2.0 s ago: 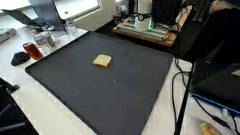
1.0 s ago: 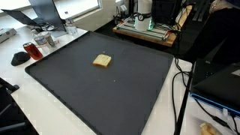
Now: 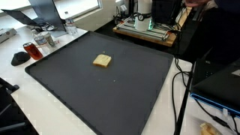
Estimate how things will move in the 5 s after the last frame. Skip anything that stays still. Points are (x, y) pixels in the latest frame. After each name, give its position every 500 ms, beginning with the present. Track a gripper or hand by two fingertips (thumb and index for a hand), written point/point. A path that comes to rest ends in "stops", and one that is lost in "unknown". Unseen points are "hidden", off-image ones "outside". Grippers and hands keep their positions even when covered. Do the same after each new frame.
human hand on the left: (187, 1)/(185, 3) outside outside outside (171, 4)/(165, 9) outside outside outside outside outside outside

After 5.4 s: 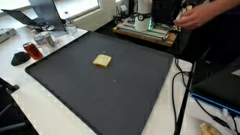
white plastic scraper: hidden hidden hidden hidden (121, 3) (112, 11) (102, 19) (101, 20) (101, 20) (101, 20) (104, 36)
human hand on the left: (182, 14)/(174, 22) (173, 4)/(170, 6) (181, 2)/(178, 3) outside outside outside outside outside outside outside outside
gripper: outside outside outside outside outside (105, 13)/(105, 12) (107, 20)/(107, 20) (106, 20)/(107, 20) (106, 20)/(107, 20) (106, 20)/(107, 20) (109, 33)/(110, 34)

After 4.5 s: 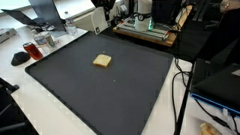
white plastic scraper: (101, 20) (104, 37) (102, 48) (105, 54) (107, 57) (108, 59) (107, 58) (104, 53) (102, 47) (101, 41) (99, 37)
gripper: (106, 20)/(107, 20) (109, 35)/(110, 35) (107, 47)/(107, 47) (108, 52)/(109, 52) (112, 54)/(112, 54) (114, 57)/(114, 57) (113, 57)/(114, 57) (110, 52)/(111, 52) (109, 46)/(110, 46) (107, 40)/(108, 40) (105, 37)/(105, 37)

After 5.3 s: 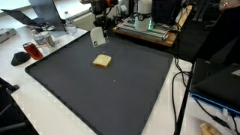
white plastic scraper: (99, 37) (90, 44) (83, 52) (81, 56) (79, 60) (80, 61) (85, 59) (86, 60) (88, 56) (91, 48) (94, 44)
gripper: (105, 37)/(105, 37) (97, 44)/(97, 44) (90, 50)/(91, 50) (86, 56)/(86, 56) (84, 58)/(84, 58) (85, 57)/(85, 57) (90, 52)/(91, 52) (91, 55)/(91, 55) (91, 54)/(92, 54) (98, 45)/(98, 45) (100, 42)/(101, 42)

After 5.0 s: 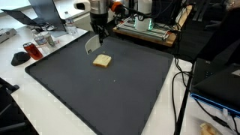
white plastic scraper: (94, 44) (96, 44) (98, 40) (101, 40) (101, 44) (101, 46) (100, 50) (103, 51) (105, 52) stops
gripper: (100, 42)/(101, 42) (104, 42)/(104, 42) (105, 39)/(105, 39) (108, 41)/(108, 41) (108, 45)/(108, 46) (106, 49)/(106, 50) (106, 53)/(105, 53) (109, 54)/(109, 54) (111, 55)/(110, 55) stops

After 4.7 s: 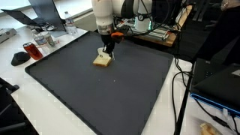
slice of bread: (102, 60) (102, 60) (103, 61) (103, 61) (105, 62) (107, 62) (109, 62) (109, 62) (108, 62) (104, 62) (100, 63)
white plastic scraper: (106, 54) (106, 54) (106, 54) (107, 54) (109, 55) (111, 55) (113, 55) (113, 55) (111, 55) (107, 56) (103, 56)
gripper: (111, 56)/(111, 56) (111, 56)/(111, 57) (112, 57)/(112, 57) (113, 57)/(113, 57) (115, 57)/(115, 58) (118, 57)/(118, 57) (120, 57)/(119, 57) (121, 57)/(120, 57) (120, 57)/(120, 57) (114, 57)/(114, 58) (109, 58)/(109, 58)

